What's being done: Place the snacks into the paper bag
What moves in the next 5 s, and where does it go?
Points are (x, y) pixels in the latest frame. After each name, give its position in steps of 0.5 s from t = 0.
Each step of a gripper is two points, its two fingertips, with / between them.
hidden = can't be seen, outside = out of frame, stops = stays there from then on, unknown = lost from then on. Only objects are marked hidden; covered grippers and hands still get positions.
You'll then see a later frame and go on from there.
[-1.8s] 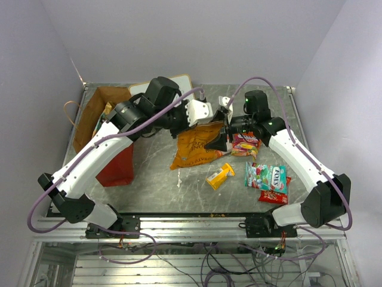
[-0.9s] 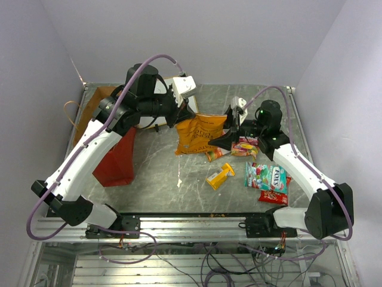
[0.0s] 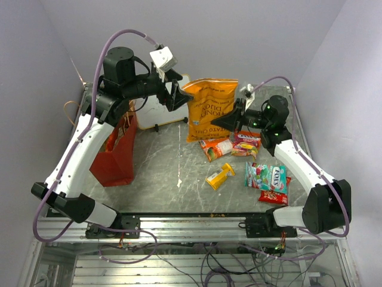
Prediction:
large orange potato chip bag: (210, 109) (222, 84) (227, 82) (228, 84) (217, 85) (191, 79) (120, 71) (91, 73) (99, 93) (110, 112) (111, 120)
robot's left gripper: (183, 78)/(193, 97) (187, 86)/(198, 100) (202, 93)/(207, 110) (208, 102)/(209, 107) (201, 105)/(201, 106) (162, 98)/(162, 98) (106, 97)/(106, 97) (84, 109)/(84, 109) (94, 118)/(94, 119) (97, 130)/(97, 130) (100, 135)/(100, 135)
robot's right gripper: (211, 121)/(211, 119) (221, 95)/(221, 95) (222, 95)/(222, 94) (222, 99)/(222, 98) (220, 107)/(222, 100) (223, 135)/(227, 120) (227, 147)/(231, 133) (230, 150)/(234, 136) (231, 151)/(236, 137) stops

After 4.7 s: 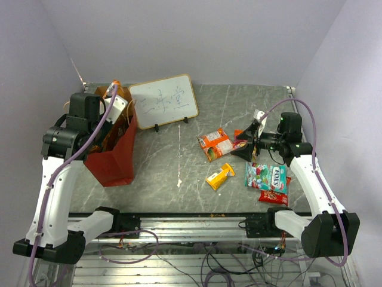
large orange potato chip bag: (111, 115) (112, 124) hidden (114, 130) (114, 130) (113, 129) (113, 130) (113, 131) (113, 130) (115, 128) (116, 128)
robot's left gripper: (97, 131)/(97, 132) (101, 138)/(102, 138) (105, 138)/(106, 139) (104, 135)/(110, 139) (101, 127)/(111, 132) (106, 114)/(116, 118) (117, 111)/(120, 112) (122, 120)/(125, 121) (107, 110)/(121, 115) (92, 104)/(115, 111) (90, 95)/(115, 102)
robot's right gripper: (231, 152)/(236, 137) (231, 153)/(236, 138) (231, 153)/(236, 138) (231, 153)/(236, 138) (231, 153)/(236, 138) (231, 153)/(236, 138) (231, 153)/(237, 138) (231, 153)/(237, 139) (234, 149)/(242, 135) (239, 140)/(253, 127) (244, 140)/(261, 129)

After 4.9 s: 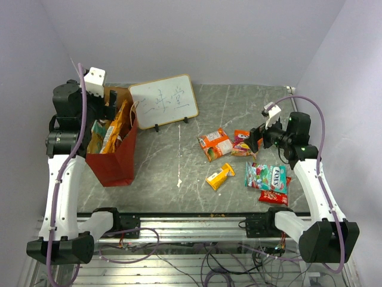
orange and pink fruit candy bag: (247, 144) (247, 144) (247, 144) (246, 144) (246, 142) (232, 125) (218, 127) (213, 134) (208, 141) (204, 137) (195, 123)
robot's left gripper: (88, 96)/(113, 102) (112, 94)/(133, 106) (144, 102)/(160, 121) (148, 109)/(162, 128) (153, 114)/(165, 135) (169, 125)/(175, 147) (180, 118)/(181, 144) (192, 127)/(190, 151) (195, 133)/(194, 144) (192, 141)/(192, 141) (179, 127)/(179, 127)
robot's right gripper: (244, 140)/(261, 128) (247, 152)/(260, 140) (246, 160)/(256, 150) (245, 158)/(252, 151) (251, 152)/(251, 151) (243, 129)/(244, 128) (224, 132)/(224, 131) (217, 139)/(217, 138) (216, 141)/(216, 140) (221, 145)/(223, 135) (229, 142)/(234, 127)

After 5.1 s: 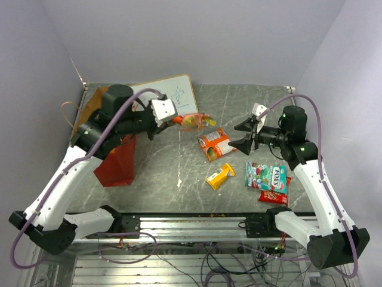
orange and pink fruit candy bag: (193, 121) (154, 111) (111, 101) (107, 117) (100, 121) (100, 124) (100, 125) (99, 126) (100, 129) (95, 121) (97, 127)
robot's left gripper: (176, 122)/(176, 122) (120, 90)/(120, 90) (99, 108)/(99, 108) (96, 118)/(96, 118) (93, 126)/(93, 126) (99, 131)/(99, 131) (98, 131)/(98, 131) (96, 133)/(96, 133) (97, 137)/(97, 137) (91, 129)/(91, 129) (91, 136)/(91, 136)
robot's right gripper: (229, 142)/(234, 128) (229, 150)/(236, 137) (230, 151)/(237, 137) (228, 155)/(234, 140) (223, 162)/(227, 146) stops

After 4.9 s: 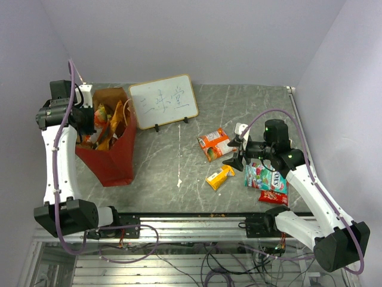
orange and pink fruit candy bag: (97, 126) (98, 130) (101, 132) (104, 136) (104, 138) (104, 139) (104, 139) (104, 139) (104, 139) (107, 137) hidden
robot's left gripper: (92, 132)/(92, 132) (92, 137)/(93, 137) (95, 136)/(95, 136) (97, 145)/(100, 144) (97, 139)/(109, 136) (111, 136)/(120, 136) (108, 139)/(119, 141) (84, 115)/(105, 122) (103, 98)/(123, 110) (141, 96)/(155, 114) (181, 111)/(189, 132)
robot's right gripper: (223, 162)/(227, 145) (221, 163)/(225, 146) (221, 162)/(226, 145) (221, 162)/(226, 145) (222, 162)/(226, 145) (222, 161)/(226, 145) (226, 156)/(233, 140) (227, 148)/(237, 137) (230, 144)/(240, 136) (226, 149)/(234, 144) (227, 150)/(232, 147)

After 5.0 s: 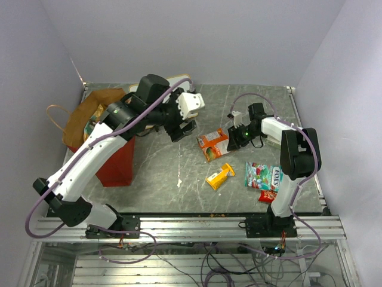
small orange and white snack pouch: (215, 145) (217, 143) (236, 137) (231, 129) (230, 114) (230, 113) (230, 113) (230, 112) (224, 109) (200, 84) (134, 60)
robot's left gripper: (185, 112)/(192, 132) (194, 108)/(203, 126) (198, 103)/(208, 122) (206, 110)/(214, 129) (209, 112)/(218, 129) (216, 112)/(227, 129) (221, 112)/(227, 121) (224, 116)/(224, 116) (217, 117)/(217, 117) (196, 98)/(196, 98) (126, 59)/(126, 59)
robot's right gripper: (227, 150)/(231, 147) (232, 144)/(232, 143) (239, 135)/(240, 134) (238, 128)/(239, 127) (235, 110)/(236, 109) (233, 104)/(234, 103) (233, 104)/(234, 104) (234, 106)/(235, 105) (236, 104)/(246, 98) (243, 108)/(254, 99) (240, 140)/(249, 132)

